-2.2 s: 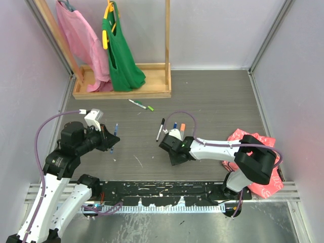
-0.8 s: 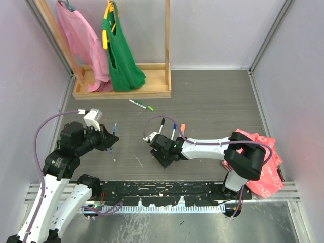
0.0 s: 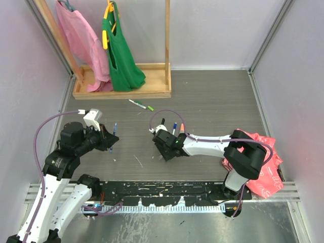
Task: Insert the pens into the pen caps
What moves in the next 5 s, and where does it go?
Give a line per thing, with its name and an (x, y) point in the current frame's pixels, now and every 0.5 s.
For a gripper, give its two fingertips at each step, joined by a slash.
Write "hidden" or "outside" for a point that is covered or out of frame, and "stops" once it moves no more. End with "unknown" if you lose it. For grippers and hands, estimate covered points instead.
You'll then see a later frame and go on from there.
blue pen: (113, 138) (113, 138) (113, 138) (113, 138) (113, 138) (113, 138) (113, 138) (114, 138) (125, 139) (149, 148) (154, 148)
clear pen cap: (161, 156) (161, 156) (161, 156) hidden hidden hidden hidden hidden hidden (176, 129) (175, 127)
robot's left gripper: (116, 137)/(118, 137) (116, 137)/(117, 137) (116, 137)/(117, 137) (116, 137)/(117, 137) (116, 137)/(117, 137) (116, 137)/(117, 137) (116, 137)/(117, 137) (117, 137)/(118, 137) (128, 138)/(129, 138) (154, 147)/(155, 148) (166, 148)/(166, 149)
robot's right gripper: (166, 155)/(172, 152) (165, 150)/(171, 147) (159, 151)/(167, 150) (156, 154)/(164, 155) (158, 153)/(165, 154) (160, 154)/(164, 154) (167, 153)/(169, 153) (162, 138)/(165, 137) (166, 128)/(169, 128) (175, 130)/(177, 129) (175, 125)/(176, 124)

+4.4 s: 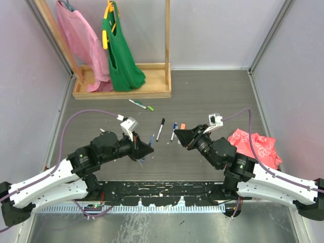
blue pen: (148, 148) (153, 148) (158, 147) (162, 146) (163, 146) stops
clear pen cap: (176, 130) (175, 127) (174, 125) (173, 123) (173, 123) (171, 123) (171, 124) (170, 125) (169, 125) stops
robot's left gripper: (151, 147)/(152, 148) (165, 149)/(166, 149) (167, 147)/(168, 148) (167, 145)/(167, 146) (168, 145)/(168, 146) (168, 145)/(168, 146) (167, 145)/(168, 146) (168, 145)/(168, 146) (167, 144)/(168, 145) (168, 143)/(168, 144) (168, 141)/(169, 142)
robot's right gripper: (175, 130)/(177, 129) (175, 125)/(176, 125) (173, 122)/(174, 120) (172, 123)/(173, 122) (171, 123)/(172, 121) (170, 123)/(172, 122) (170, 125)/(171, 123) (170, 125)/(171, 124) (168, 125)/(170, 124) (167, 127)/(168, 125) (167, 128)/(168, 126)

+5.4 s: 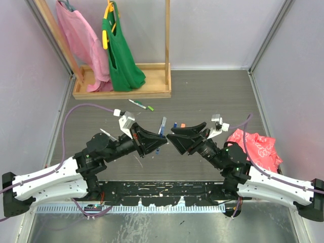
blue pen: (160, 140) (156, 141) (152, 143) (153, 143) (153, 143) (152, 141) (149, 142) (145, 148) (138, 155) (142, 151) (152, 145)
clear pen cap: (164, 121) (162, 124) (161, 127) (161, 128) (160, 129) (158, 127) (156, 128) (154, 133) hidden hidden hidden
robot's left gripper: (166, 138)/(166, 139) (159, 137)/(159, 138) (156, 142)/(157, 143) (157, 142)/(158, 143) (157, 142)/(158, 143) (154, 138)/(155, 139) (153, 138)/(154, 139) (147, 146)/(148, 146) (138, 156)/(139, 157) (145, 149)/(146, 150) (156, 141)/(157, 142)
robot's right gripper: (168, 134)/(172, 127) (182, 118)/(189, 115) (162, 118)/(171, 117) (158, 121)/(162, 120) (157, 122)/(158, 121) (153, 120)/(154, 120) (152, 122)/(153, 121) (148, 132)/(150, 132) (141, 145)/(143, 145) (147, 138)/(149, 138) (156, 127)/(158, 126)

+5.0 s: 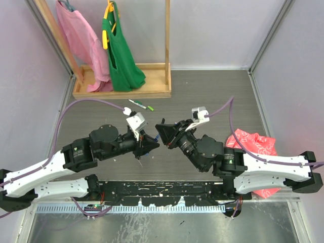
blue pen: (152, 144) (153, 138) (154, 136) (155, 144) (155, 134) (160, 131) (166, 131) (166, 131) (166, 132) stops
clear pen cap: hidden hidden (159, 121) (162, 130) (160, 122) hidden hidden hidden hidden hidden hidden
robot's left gripper: (157, 140)/(158, 141) (157, 128)/(158, 129) (160, 137)/(160, 138) (158, 145)/(159, 146) (154, 134)/(155, 134) (160, 134)/(161, 135) (166, 132)/(168, 132) (166, 132)/(167, 132) (166, 133)/(167, 133) (165, 133)/(169, 133) (165, 128)/(169, 129)
robot's right gripper: (157, 126)/(159, 125) (171, 122)/(178, 119) (177, 137)/(186, 135) (176, 147)/(190, 145) (176, 152)/(192, 149) (179, 152)/(194, 150) (182, 151)/(197, 152) stops

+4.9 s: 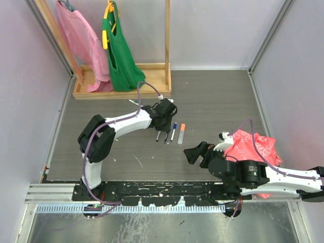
white pen with light green end: (109, 135) (109, 135) (109, 135) (109, 135) (109, 135) (109, 135) (110, 134) (116, 129) (123, 128) (143, 138) (157, 145)
robot's left gripper: (165, 130)/(169, 131) (157, 116)/(161, 116) (133, 123)/(138, 122) (108, 134)/(115, 131) (103, 135)/(109, 131) (104, 136)/(110, 133) (107, 134)/(109, 133) (109, 132)/(110, 131) (122, 128)/(123, 127) (142, 136)/(143, 136) (158, 144)/(159, 145)
robot's right gripper: (185, 150)/(199, 152) (185, 151)/(200, 152) (185, 151)/(200, 152) (182, 153)/(198, 153) (181, 154)/(198, 153) (181, 154)/(198, 153) (181, 154)/(198, 153) (181, 154)/(198, 153) (172, 147)/(188, 146) (164, 136)/(178, 136) (161, 135)/(169, 137)

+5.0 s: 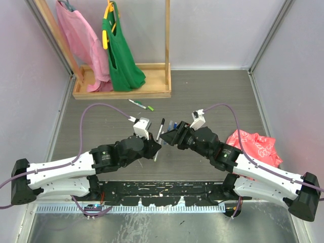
white pen with light green end: (158, 146) (163, 145) (164, 146) (164, 146) (164, 147) (157, 146) (148, 145) (134, 142) (117, 138) (114, 138) (111, 137)
robot's left gripper: (158, 144)/(160, 144) (163, 143)/(164, 144) (164, 144)/(166, 145) (164, 146)/(169, 148) (166, 146)/(169, 147) (166, 145)/(167, 145) (156, 143)/(158, 144) (133, 144)/(135, 145) (117, 139)/(119, 140) (116, 139)/(118, 139) (114, 138)/(116, 138)
robot's right gripper: (161, 135)/(168, 137) (161, 138)/(165, 139) (162, 138)/(164, 138) (162, 139)/(163, 139) (161, 139)/(163, 140) (160, 138)/(161, 139) (160, 136)/(166, 136) (157, 125)/(166, 122) (156, 116)/(162, 114) (153, 111)/(158, 108) (149, 110)/(154, 107)

